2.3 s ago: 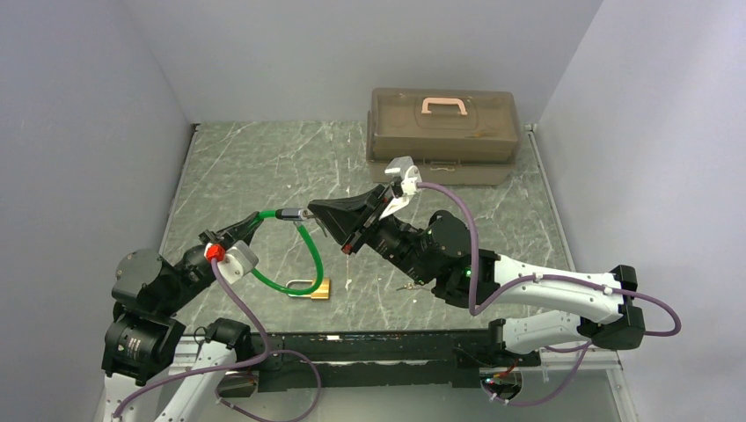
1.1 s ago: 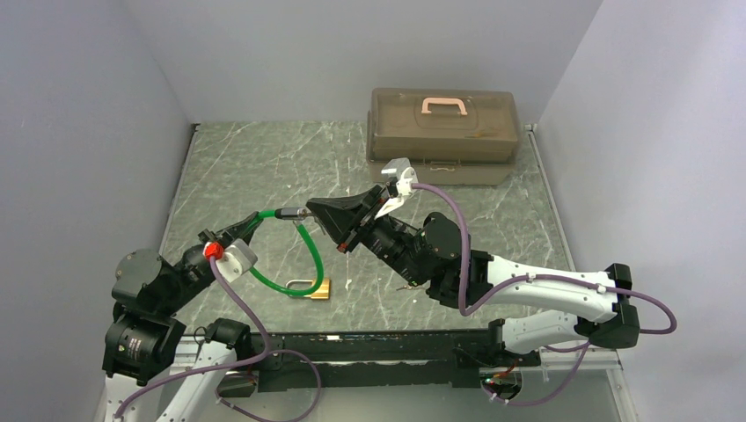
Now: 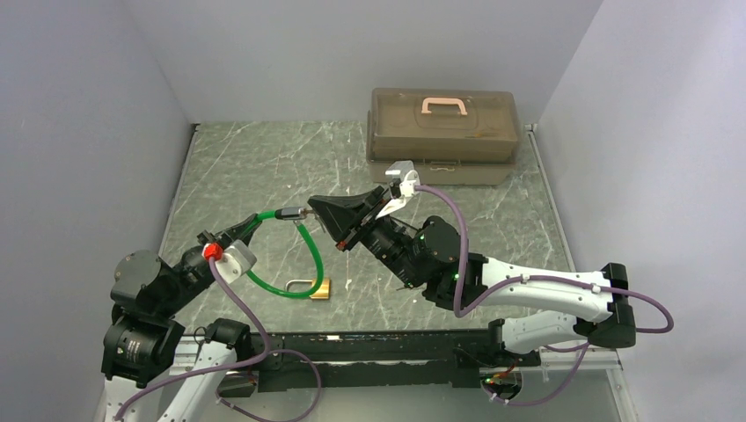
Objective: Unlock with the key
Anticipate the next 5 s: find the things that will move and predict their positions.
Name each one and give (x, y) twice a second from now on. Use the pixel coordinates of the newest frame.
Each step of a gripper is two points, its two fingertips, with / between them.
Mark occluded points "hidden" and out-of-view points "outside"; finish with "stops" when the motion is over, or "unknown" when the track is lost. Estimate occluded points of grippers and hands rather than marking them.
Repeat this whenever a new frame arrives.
green cable lock: (282, 252) (281, 253) (280, 254) (278, 256) (280, 259) (287, 263) (290, 269) (293, 287) (310, 307) (316, 306) (317, 305)
small metal key: (311, 215) (310, 215) (306, 216) (308, 218) (310, 220) (305, 228) (310, 239) (332, 242) hidden hidden hidden
robot's left gripper: (260, 218)/(260, 218) (261, 218)/(261, 218) (259, 220)/(259, 220) (258, 222)/(258, 222) (262, 224)/(262, 224) (271, 226)/(271, 226) (271, 227)/(271, 227) (291, 254)/(291, 254) (323, 276)/(323, 277) (340, 272)/(327, 301) (351, 273)/(338, 299)
robot's right gripper: (310, 198)/(310, 198) (314, 200)/(314, 200) (303, 202)/(303, 202) (297, 205)/(297, 205) (312, 209)/(312, 209) (307, 211)/(308, 211) (301, 223)/(301, 223) (357, 231)/(357, 231) (406, 214)/(406, 214) (418, 211)/(418, 211) (422, 210)/(422, 210)

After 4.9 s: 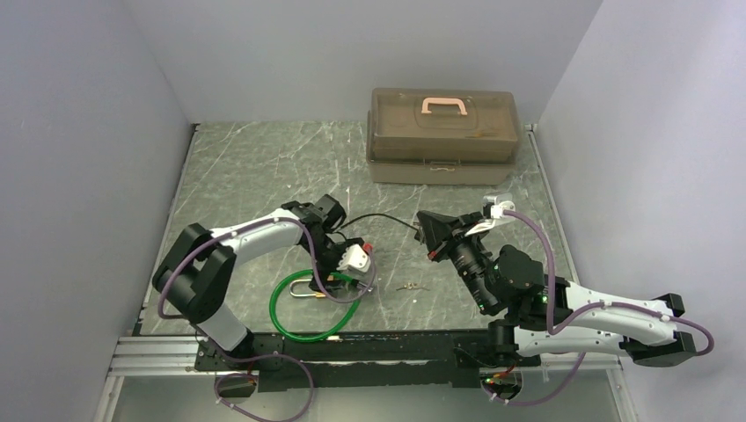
green cable lock: (317, 305) (317, 305) (318, 300) (319, 269) (294, 240) (281, 237) stops
small metal key: hidden hidden hidden hidden hidden (308, 189) (290, 198) (289, 195) (289, 192) stops
robot's left gripper: (349, 270)/(336, 297) (356, 275)/(348, 291) (354, 284)/(354, 284) (351, 227)/(351, 228) (290, 196)/(291, 197) (270, 198)/(270, 199) stops
robot's right gripper: (421, 210)/(421, 210) (427, 211)/(427, 211) (436, 210)/(436, 210) (429, 204)/(429, 204) (354, 186)/(354, 186) (312, 183)/(312, 183) (290, 191)/(290, 191) (290, 191)/(290, 191) (291, 190)/(291, 189) (294, 184)/(294, 184) (295, 184)/(295, 184)

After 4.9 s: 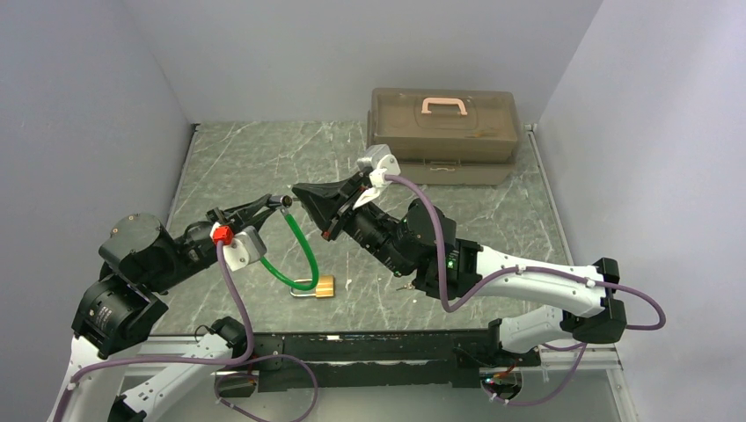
small metal key: (291, 188) (290, 188) (287, 188) (286, 189) (285, 190) (282, 191) (280, 191) (281, 193) (284, 194) (285, 198) (305, 216)
robot's right gripper: (295, 184)/(295, 184) (294, 184)/(294, 184) (288, 182)/(288, 182) (288, 183)/(288, 183) (287, 183)/(287, 183) (287, 183)/(287, 183) (281, 182)/(281, 182) (283, 179)/(283, 179) (284, 178)/(284, 178) (285, 181)/(285, 181) (308, 209)/(308, 209)

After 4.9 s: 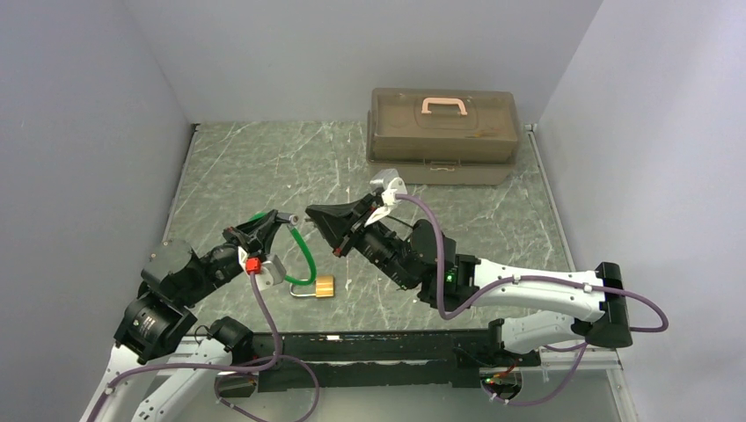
small metal key: (305, 216) (303, 216) (301, 215) (298, 215) (297, 216) (297, 216) (298, 217) (298, 217) (294, 217) (289, 218) (288, 223)
robot's right gripper: (308, 207)/(308, 207) (305, 203)/(305, 203) (303, 205)/(304, 205) (300, 207)/(300, 207) (298, 205)/(299, 205) (298, 205)/(298, 205) (300, 205)/(300, 205) (300, 206)/(300, 205) (295, 207)/(295, 207) (289, 210)/(289, 209) (287, 217)/(287, 217)

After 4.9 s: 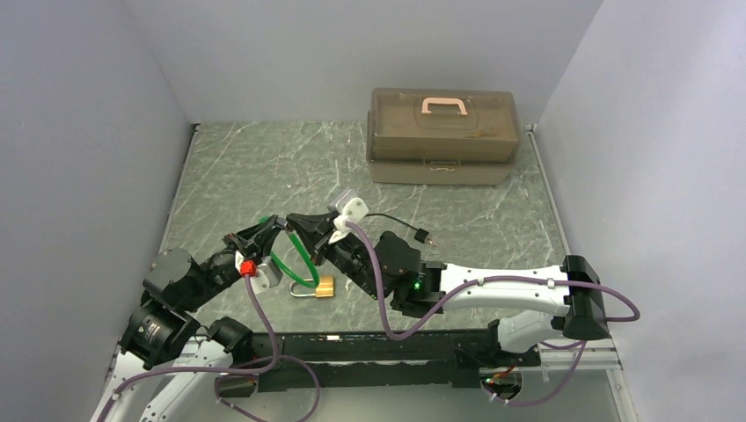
green cable lock: (288, 252) (292, 254) (293, 250) (294, 247) (295, 245) (298, 255) (300, 265) (308, 272) stops
small metal key: (288, 223) (287, 222) (292, 219) (294, 216) (295, 221) (310, 249) (317, 258) (322, 259) (328, 253) stops
robot's left gripper: (280, 222)/(281, 222) (282, 223)/(282, 223) (279, 214)/(280, 215) (279, 211)/(279, 212) (281, 217)/(281, 217) (292, 228)/(300, 258) (300, 250)/(302, 266) (303, 256)/(303, 263) (309, 257)/(310, 263) stops
robot's right gripper: (287, 217)/(287, 217) (286, 216)/(286, 216) (301, 221)/(322, 196) (296, 250)/(309, 222) (297, 248)/(300, 242) (317, 262)/(318, 259) (318, 269)/(318, 266) (320, 272)/(320, 267) (337, 249)/(343, 225) (327, 244)/(328, 236) (329, 251)/(330, 246)

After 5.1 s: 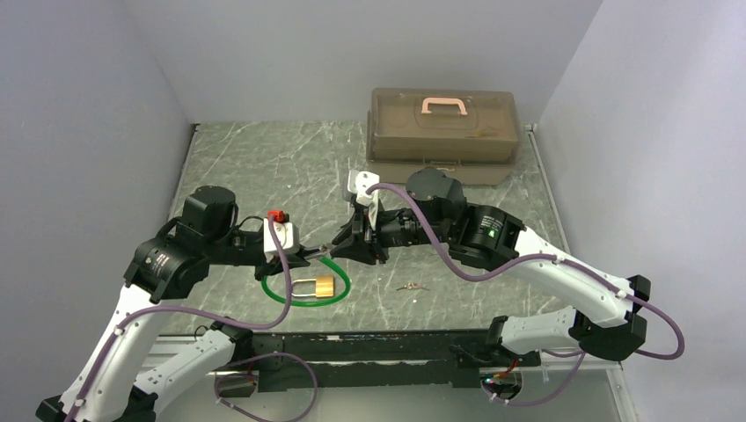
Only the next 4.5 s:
green cable lock: (305, 275) (307, 277) (304, 277) (302, 283) (289, 240) (288, 209) (286, 198) (293, 204) (304, 214) (314, 224)
small metal key: (329, 249) (330, 252) (331, 253) (324, 252) (319, 224) (317, 204) (315, 197) (314, 189) (312, 183) (310, 176)
robot's left gripper: (309, 256)/(310, 262) (310, 257)/(310, 263) (309, 258)/(310, 264) (305, 260)/(306, 266) (291, 220)/(293, 226) (287, 196)/(288, 202) (284, 187)/(285, 193) (290, 182)/(292, 189) (312, 206)/(314, 213) (306, 195)/(308, 202)
robot's right gripper: (331, 252)/(332, 243) (328, 249)/(329, 241) (329, 246)/(329, 246) (320, 246)/(320, 246) (316, 214)/(316, 214) (316, 202)/(316, 202) (312, 198)/(320, 200) (367, 175)/(379, 159) (339, 238)/(342, 207) (344, 229)/(345, 227)

